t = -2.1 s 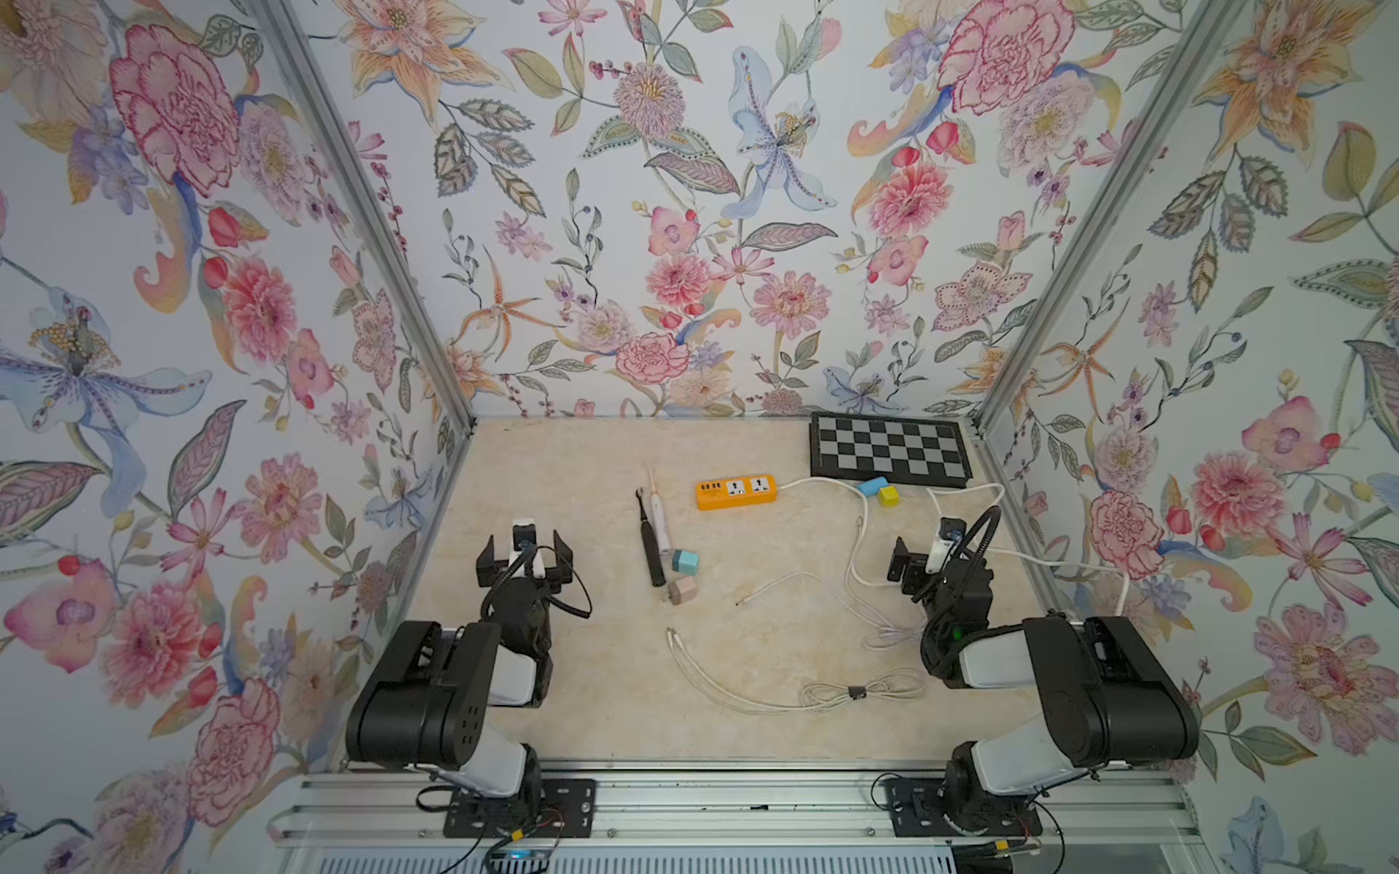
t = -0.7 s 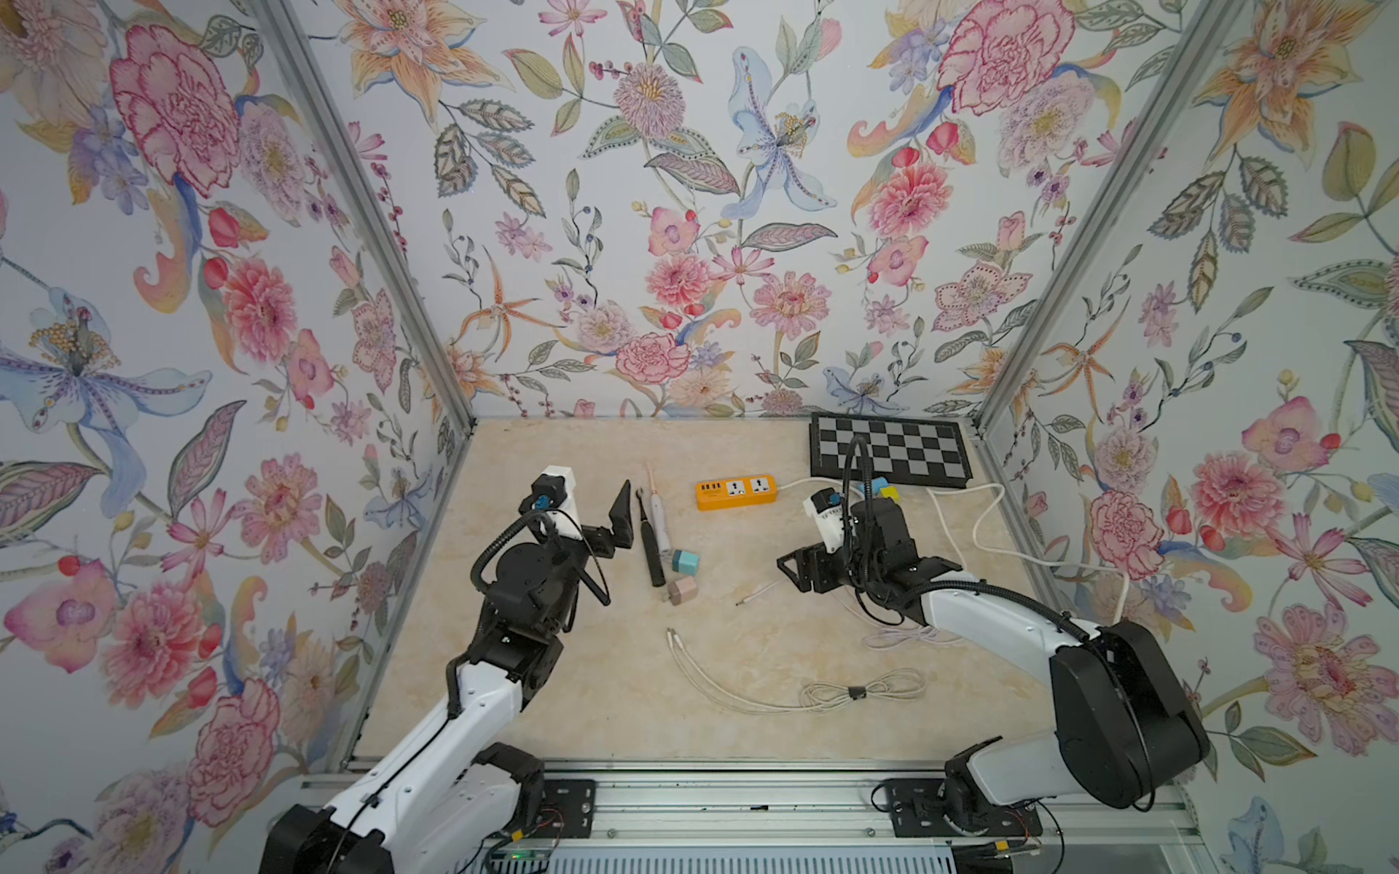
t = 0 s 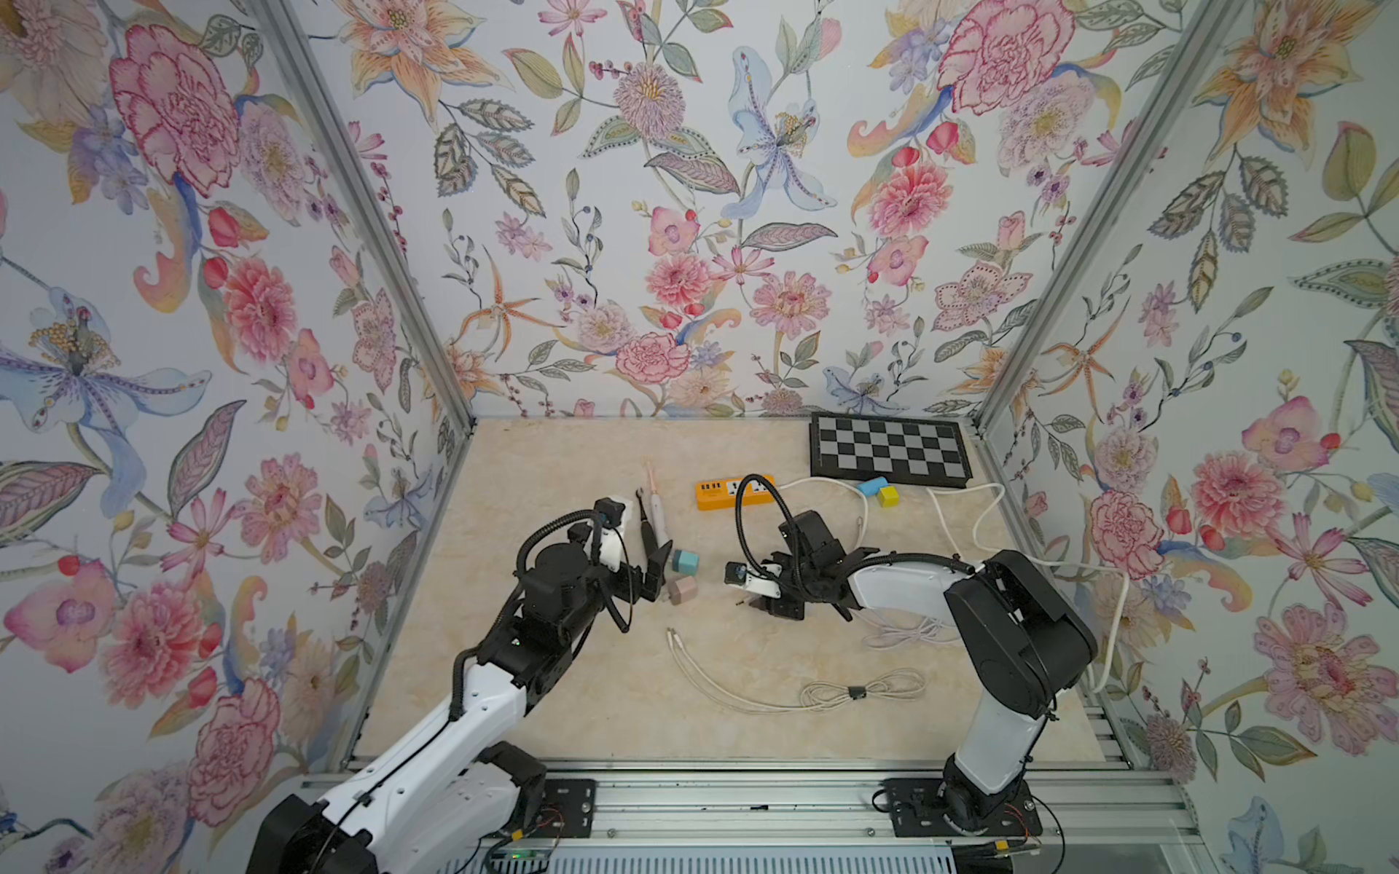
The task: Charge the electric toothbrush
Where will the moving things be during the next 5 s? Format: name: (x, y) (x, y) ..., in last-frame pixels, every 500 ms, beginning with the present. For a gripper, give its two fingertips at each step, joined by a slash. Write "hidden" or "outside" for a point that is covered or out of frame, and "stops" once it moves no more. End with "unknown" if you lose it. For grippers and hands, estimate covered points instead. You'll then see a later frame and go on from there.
pale lilac USB cable: (874, 627) (869, 622) (863, 617) (853, 613) (837, 610) (835, 610) (829, 609) (820, 607) stops
robot's left gripper: (619, 523)/(672, 539) (619, 522)/(672, 540) (629, 527)/(675, 533) (683, 521)/(699, 514) (699, 519)/(702, 511) (707, 517)/(707, 515) (700, 506)/(700, 505) (701, 497)/(701, 496) (700, 495)/(699, 494) (701, 495)/(701, 494) (674, 471)/(695, 468)
robot's right gripper: (752, 605)/(753, 583) (751, 599)/(751, 589) (737, 574)/(737, 573) (737, 534)/(738, 534) (719, 526)/(719, 526) (713, 533)/(713, 533) (719, 525)/(722, 525) (713, 506)/(713, 509) (712, 507)/(711, 509) (708, 511)/(708, 511) (743, 500)/(744, 500)

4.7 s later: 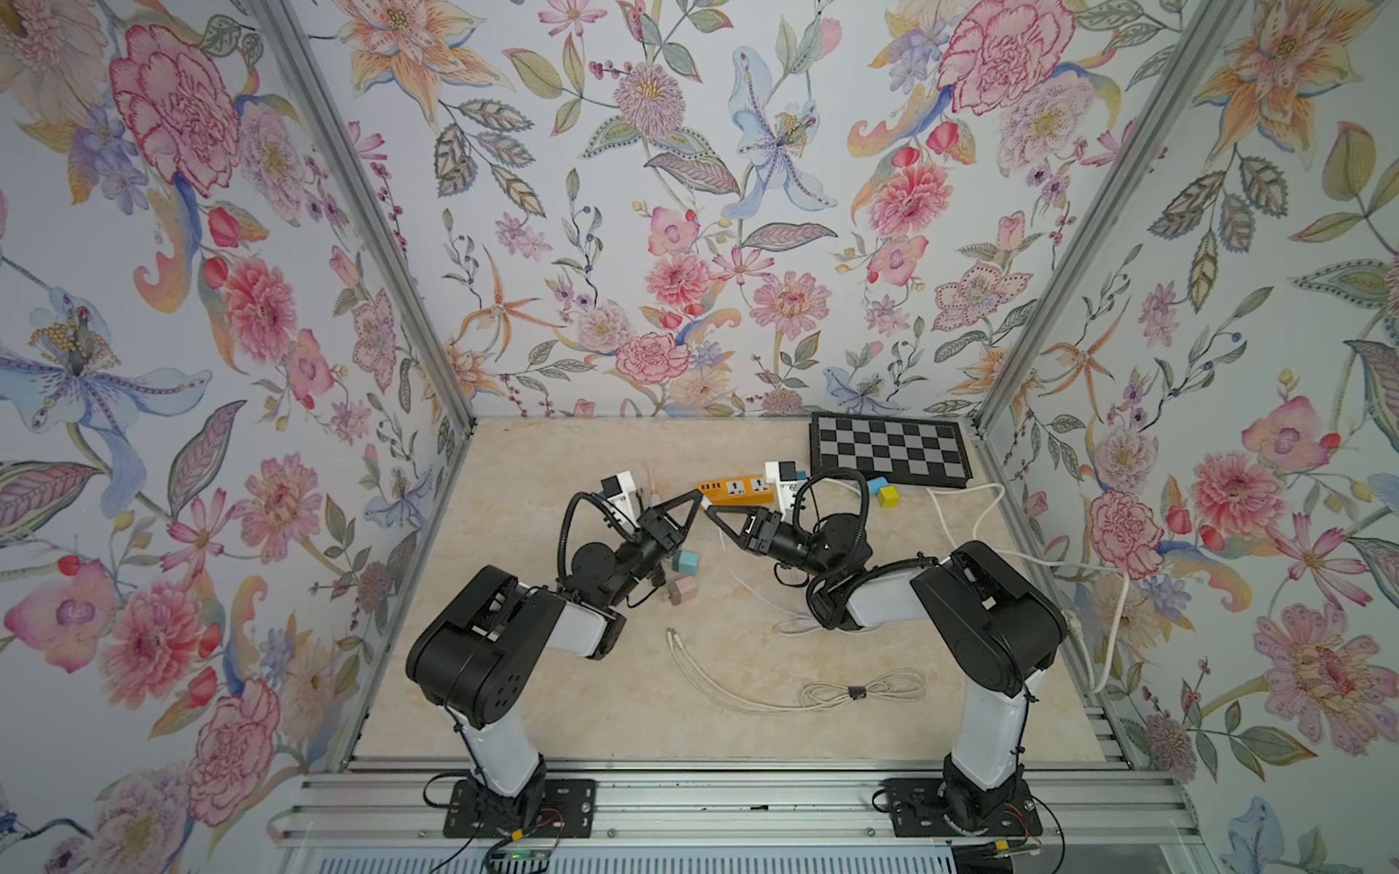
teal charger adapter: (686, 562) (686, 562) (686, 562) (686, 562) (686, 562) (695, 544) (745, 494) stops
robot's left gripper: (701, 495)/(700, 493) (673, 459)/(702, 471) (694, 517)/(699, 551) (683, 539)/(683, 564) (686, 547)/(685, 568) (695, 536)/(694, 549) (744, 485)/(740, 499) stops
robot's right gripper: (708, 510)/(708, 510) (770, 492)/(771, 492) (778, 511)/(778, 510) (782, 522)/(782, 522) (783, 523)/(783, 523) (783, 523)/(784, 523) (786, 515)/(786, 515) (773, 511)/(773, 511) stops

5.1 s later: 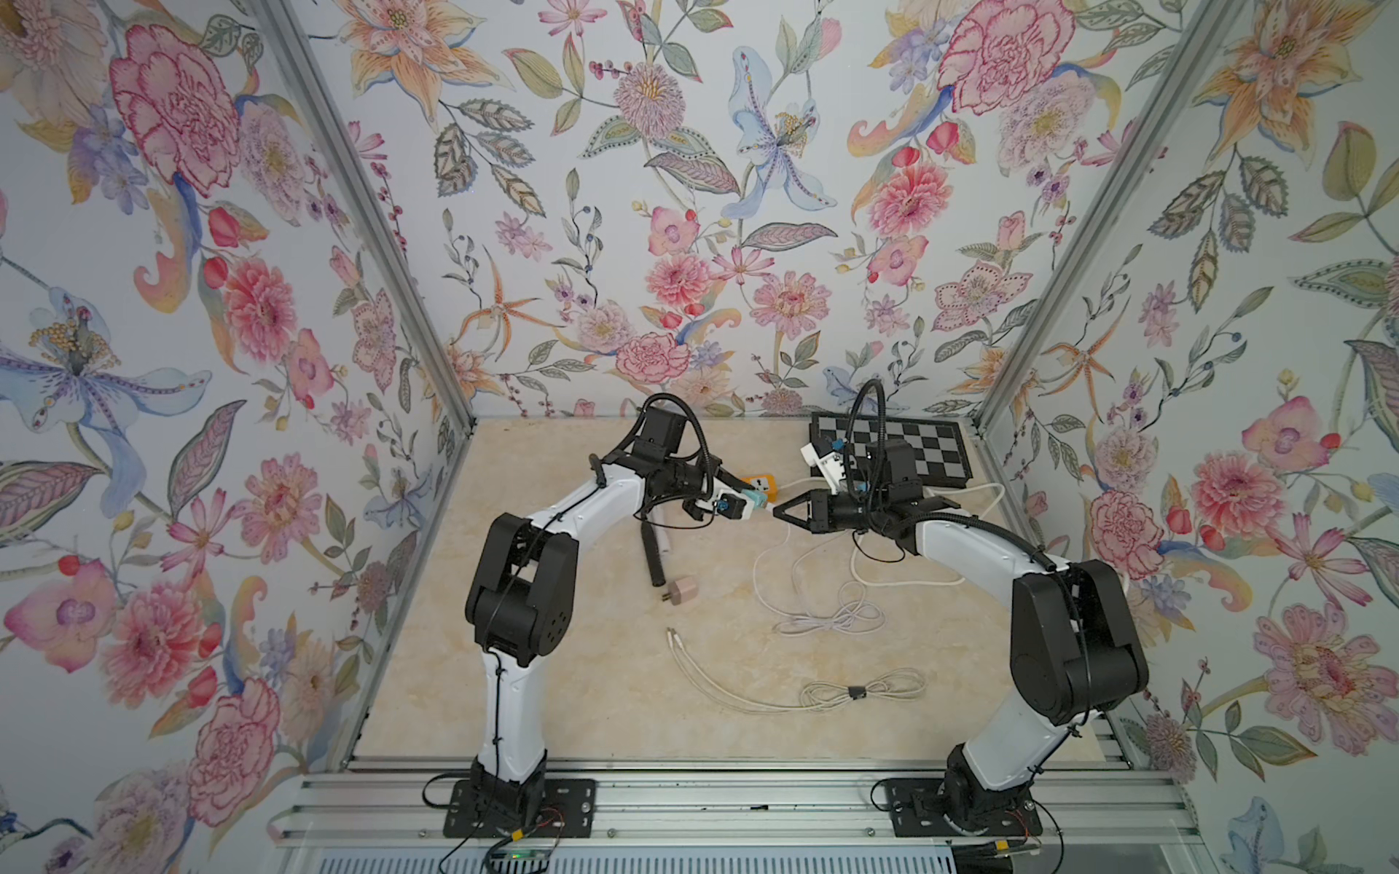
robot's right gripper: (774, 512)/(775, 512) (776, 510)/(776, 510) (776, 508)/(777, 508) (779, 508)/(779, 508) (784, 504)/(785, 504) (784, 506)/(785, 505) (786, 507)/(787, 507) (784, 510)/(785, 509) (783, 510)/(784, 510) (782, 506)/(783, 506) (817, 525)/(818, 525)

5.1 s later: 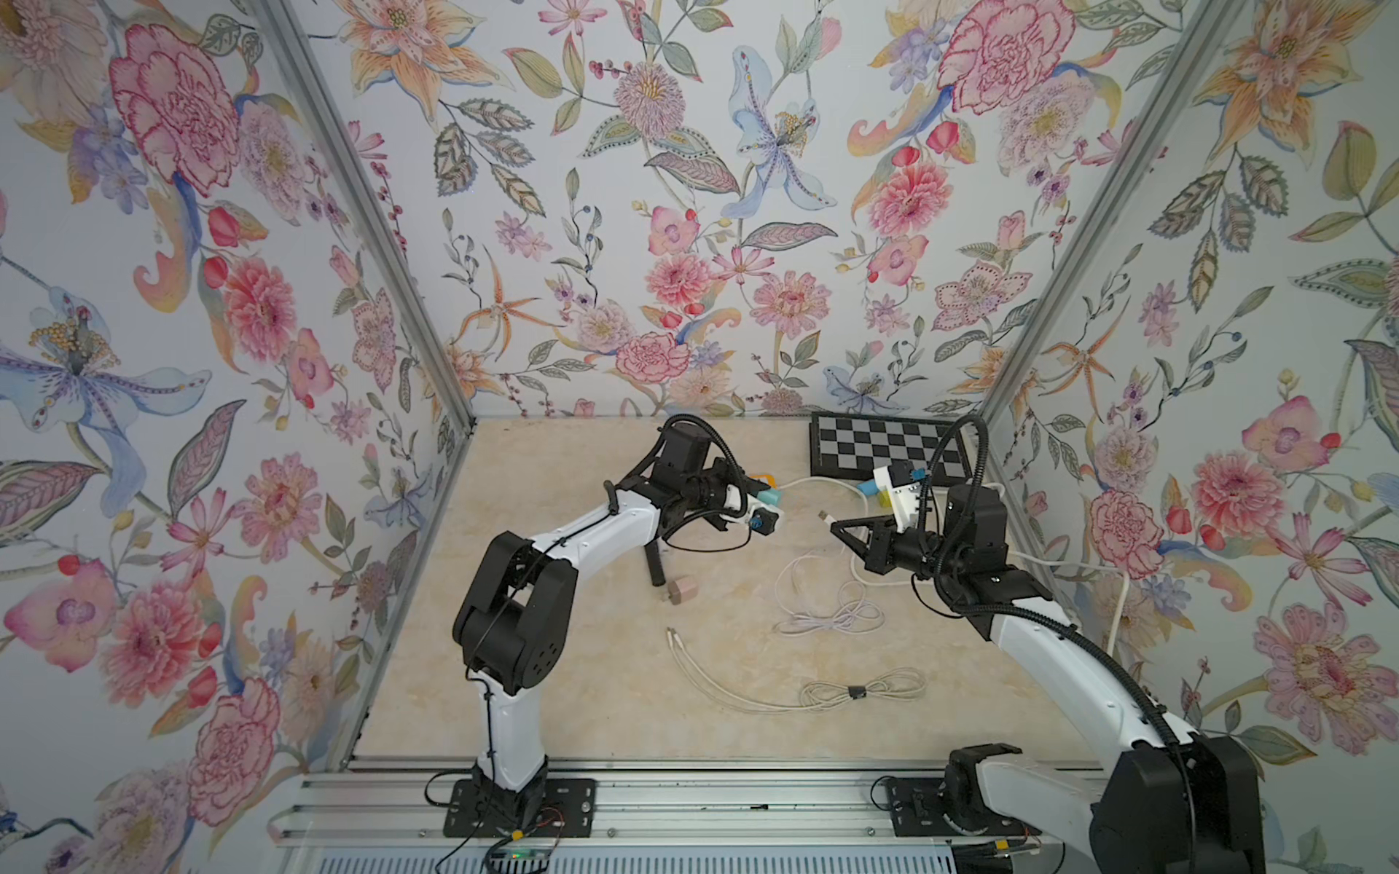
teal charger adapter: (767, 496) (715, 538) (717, 536) (721, 535) (721, 534) (727, 513) (743, 464) (753, 452) stops
robot's left gripper: (765, 485)/(763, 500) (724, 518)/(722, 531) (724, 524)/(719, 548) (733, 514)/(727, 540) (729, 522)/(723, 544) (728, 523)/(724, 542) (741, 433)/(749, 454) (754, 446)/(762, 466) stops
robot's right gripper: (832, 527)/(833, 527) (843, 526)/(844, 526) (840, 529)/(841, 529) (838, 531)/(839, 531) (841, 524)/(842, 524) (840, 516)/(841, 516) (821, 490)/(822, 490) (797, 476)/(797, 477) (778, 468)/(778, 469) stops

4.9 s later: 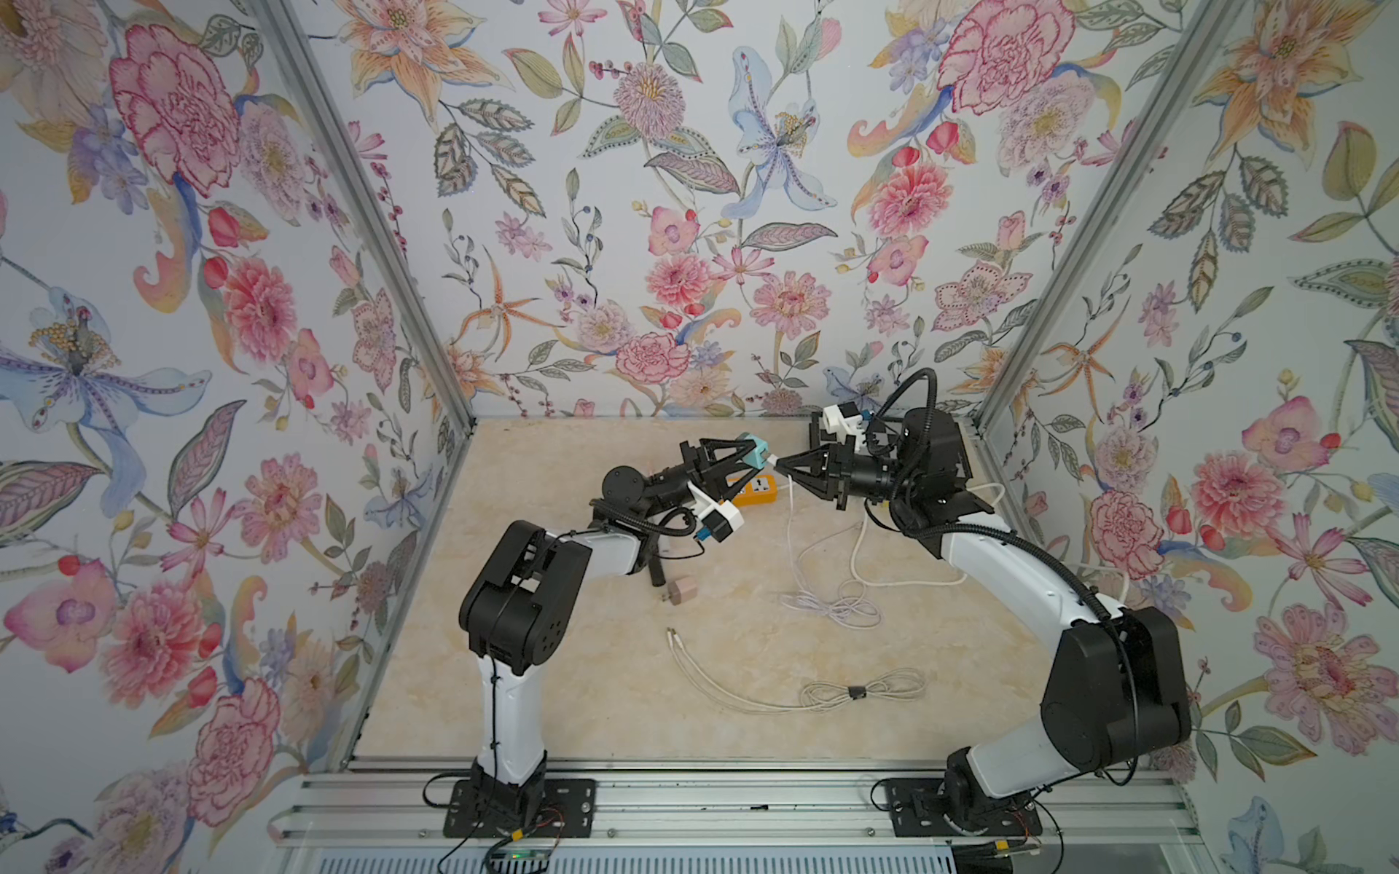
teal charger adapter: (756, 454) (756, 459) (756, 463) (761, 467) (764, 466) (743, 492) (724, 524) (719, 535) stops
pale lilac USB cable: (822, 586) (822, 586) (822, 588) (822, 588) (822, 588) (814, 597) (811, 608) stops
robot's left gripper: (755, 447)/(762, 466) (755, 452)/(762, 470) (758, 458)/(764, 477) (765, 463)/(770, 481) (769, 462)/(774, 480) (757, 484)/(758, 506) (731, 536)/(730, 556) (709, 486)/(727, 528) (665, 455)/(704, 476) (671, 458)/(713, 462) (665, 471)/(711, 473)
robot's right gripper: (777, 465)/(777, 466) (776, 464)/(777, 465) (777, 471)/(777, 473) (779, 472)/(780, 474) (780, 470)/(780, 472) (870, 460)/(876, 476) (863, 488)/(878, 504) (839, 527)/(862, 540) (829, 544)/(844, 552) (825, 544)/(827, 545) (813, 526)/(834, 532)

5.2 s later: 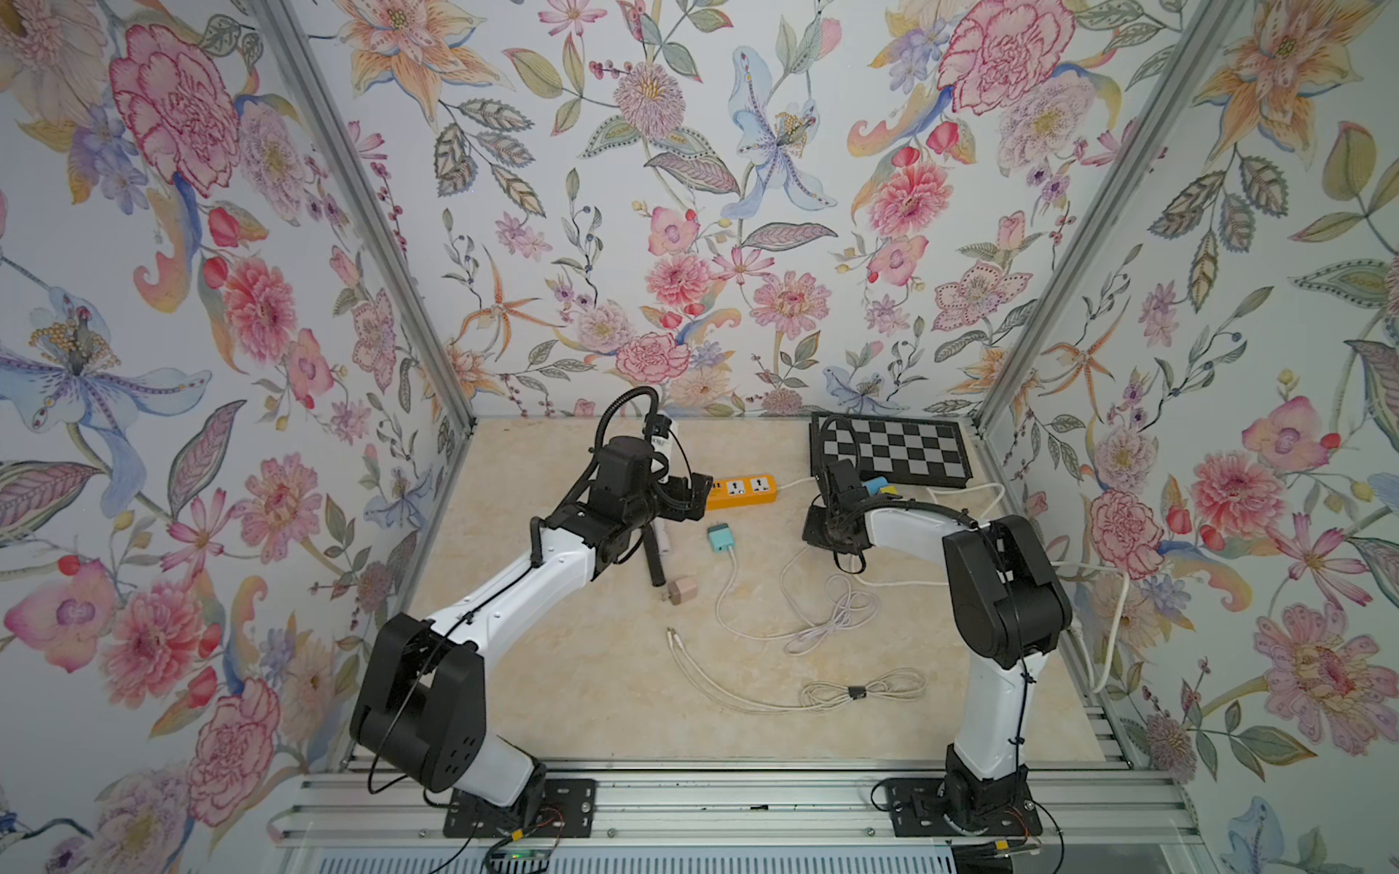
pale lilac USB cable: (807, 614) (802, 612) (772, 603) (770, 603) (769, 603) (770, 600) (768, 589) (750, 575) stops
robot's left gripper: (664, 474)/(710, 475) (667, 472)/(705, 462) (705, 475)/(721, 463) (716, 474)/(729, 464) (729, 475)/(733, 473) (733, 474)/(734, 473) (733, 462)/(733, 461) (733, 446)/(733, 445) (737, 449)/(737, 449) (724, 452)/(731, 443) (658, 480)/(679, 474)
robot's right gripper: (813, 534)/(826, 538) (797, 520)/(798, 520) (741, 492)/(741, 492) (736, 494)/(736, 494) (737, 496)/(738, 495) (728, 500)/(742, 494) (758, 483)/(772, 488) (746, 468)/(748, 472) (740, 462)/(740, 464) (743, 468)/(744, 468) (760, 507)/(760, 507)

